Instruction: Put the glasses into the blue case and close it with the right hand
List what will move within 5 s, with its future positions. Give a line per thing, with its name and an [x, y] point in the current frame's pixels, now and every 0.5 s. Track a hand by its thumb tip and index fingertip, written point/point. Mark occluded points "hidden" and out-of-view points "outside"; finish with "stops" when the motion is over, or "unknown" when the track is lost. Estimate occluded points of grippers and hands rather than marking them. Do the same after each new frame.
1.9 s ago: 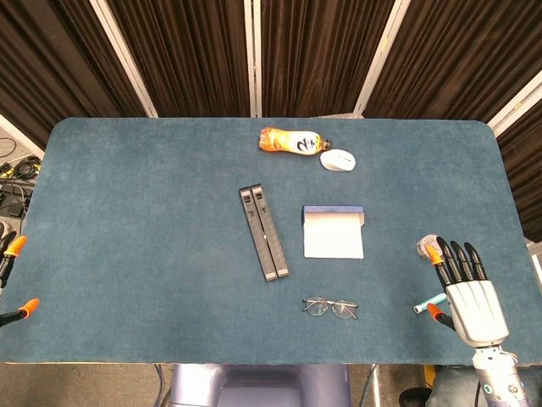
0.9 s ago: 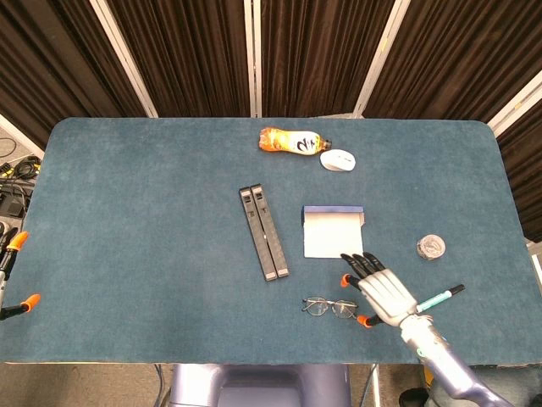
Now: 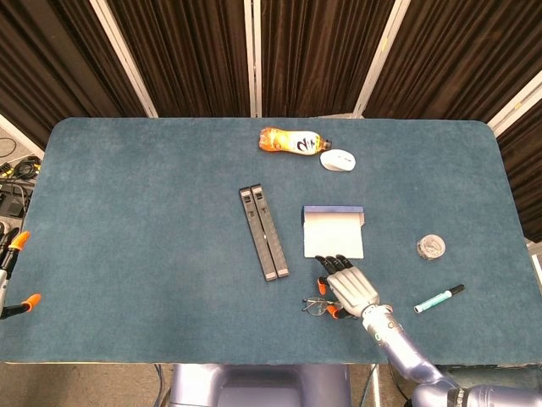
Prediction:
wire-frame glasses: [330, 308] [330, 308] [330, 308] [331, 308] [328, 300] [326, 266] [332, 233] [333, 223] stops
left robot hand: [40, 295]/[29, 232] [40, 294]/[29, 231] [41, 294]/[30, 231] [41, 294]/[30, 231] [41, 294]/[31, 231] [41, 292]/[28, 228] [35, 287]/[20, 224] stops
right robot hand: [328, 307]/[323, 293] [330, 309]/[326, 298] [331, 307]/[329, 300] [331, 305]/[331, 302] [328, 297]/[328, 294] [326, 263]/[326, 261] [331, 232]/[331, 230] [333, 223]/[334, 220] [334, 222]/[334, 215] [333, 222]/[330, 190] [333, 229]/[328, 182]

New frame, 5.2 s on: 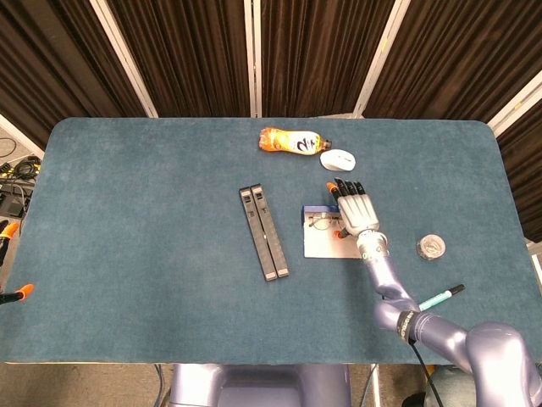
blue folding glasses case: [334, 231] [333, 230] [333, 228] [333, 228] [333, 228] [333, 228] [333, 228] [333, 228] [332, 226] [331, 219] [331, 221]
right robot hand: [334, 232]/[328, 183] [338, 227]/[333, 178] [338, 218]/[336, 171] [335, 228]/[329, 180] [335, 250]/[321, 205] [336, 256]/[321, 219] [332, 256]/[318, 223] [331, 256]/[320, 226] [330, 254]/[321, 227] [329, 241]/[324, 232] [329, 237]/[326, 231]

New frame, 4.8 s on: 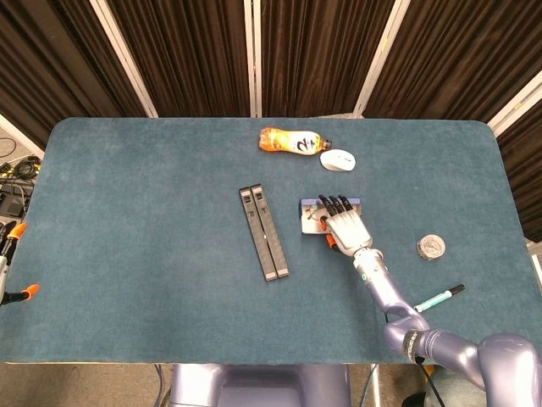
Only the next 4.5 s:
wire-frame glasses: [331, 213] [329, 228] [335, 257] hidden hidden hidden hidden hidden hidden hidden
blue folding glasses case: [331, 216] [329, 230] [335, 259] stops
right robot hand: [327, 235]/[324, 228] [334, 242]/[330, 237] [340, 265]/[333, 259] [330, 266]/[322, 254] [329, 269]/[307, 235] [338, 274]/[308, 228] [339, 279]/[309, 242] [336, 274]/[315, 249] [339, 273]/[317, 245] [350, 272]/[321, 230]

